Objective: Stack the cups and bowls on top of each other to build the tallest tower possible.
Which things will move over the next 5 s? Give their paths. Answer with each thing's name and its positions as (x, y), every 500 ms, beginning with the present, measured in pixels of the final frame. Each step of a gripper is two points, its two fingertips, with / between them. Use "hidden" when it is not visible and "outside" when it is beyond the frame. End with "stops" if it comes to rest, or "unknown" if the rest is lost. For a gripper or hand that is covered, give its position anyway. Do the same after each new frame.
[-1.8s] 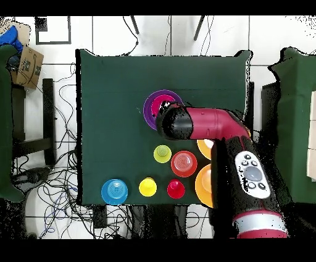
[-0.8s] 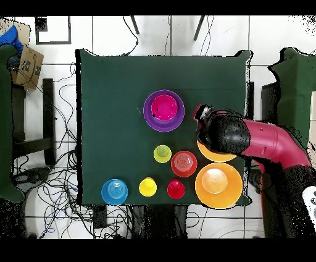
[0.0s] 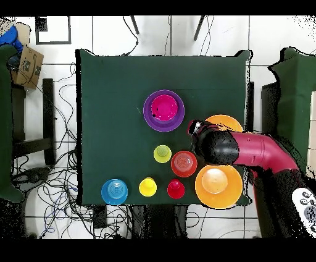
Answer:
gripper: (197, 123)/(207, 126) (194, 122)/(204, 125) (188, 124)/(198, 126) (183, 124)/(192, 126) (183, 125)/(192, 126) (185, 124)/(195, 126) (189, 124)/(199, 126) (195, 125)/(204, 128) (194, 126)/(203, 129) (182, 133)/(191, 134) (179, 133)/(189, 135)

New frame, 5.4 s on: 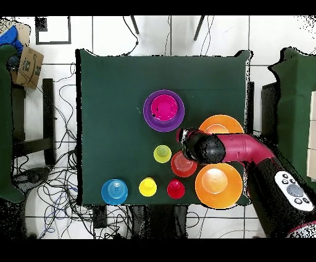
gripper: (183, 131)/(192, 133) (183, 125)/(192, 127) (183, 124)/(193, 126) (188, 124)/(198, 126) (192, 123)/(201, 125) (193, 123)/(202, 126) (193, 123)/(202, 126) (193, 123)/(202, 126) (195, 129)/(205, 131) (203, 140)/(212, 145) (205, 150)/(212, 157)

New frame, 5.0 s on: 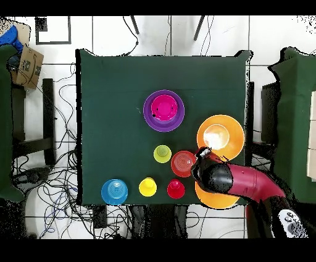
gripper: (204, 151)/(210, 159) (198, 152)/(204, 160) (193, 155)/(199, 163) (187, 155)/(192, 163) (181, 153)/(186, 161) (184, 149)/(188, 157) (184, 147)/(188, 155) (185, 146)/(188, 154) (188, 146)/(192, 154) (187, 151)/(190, 159) (183, 156)/(187, 164)

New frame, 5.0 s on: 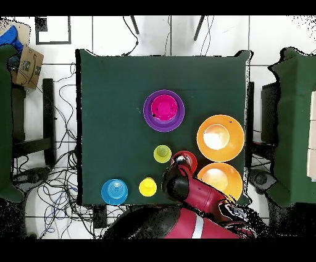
gripper: (184, 155)/(188, 163) (183, 159)/(186, 167) (182, 158)/(185, 166) (179, 156)/(182, 164) (180, 156)/(183, 164) (179, 155)/(183, 163) (177, 156)/(180, 164) (179, 150)/(183, 158) (182, 145)/(185, 153) stops

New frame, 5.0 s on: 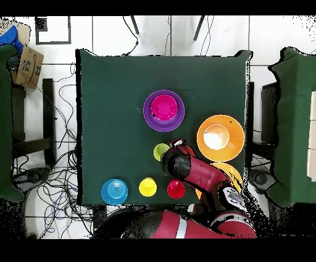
red bowl: (182, 158) (182, 158) (183, 157) (183, 155) (183, 155) (184, 156) (185, 158) (186, 160) (186, 164) (187, 169) (187, 171)
gripper: (181, 143)/(185, 151) (182, 143)/(186, 152) (186, 141)/(189, 149) (187, 138)/(191, 146) (188, 136)/(191, 144) (187, 136)/(190, 144) (185, 137)/(188, 145) (185, 137)/(188, 146) (184, 141)/(187, 149) (182, 148)/(185, 156) (181, 149)/(183, 157)

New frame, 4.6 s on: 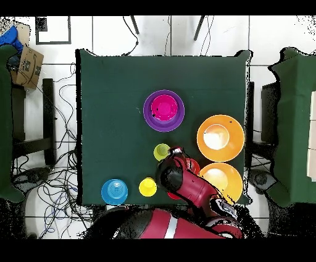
gripper: (181, 148)/(184, 157) (180, 149)/(183, 157) (181, 150)/(184, 159) (180, 154)/(183, 162) (187, 153)/(189, 162) (190, 153)/(192, 162) (188, 150)/(191, 159) (185, 153)/(188, 161) (184, 155)/(186, 163) (184, 155)/(186, 162) (185, 159)/(185, 159)

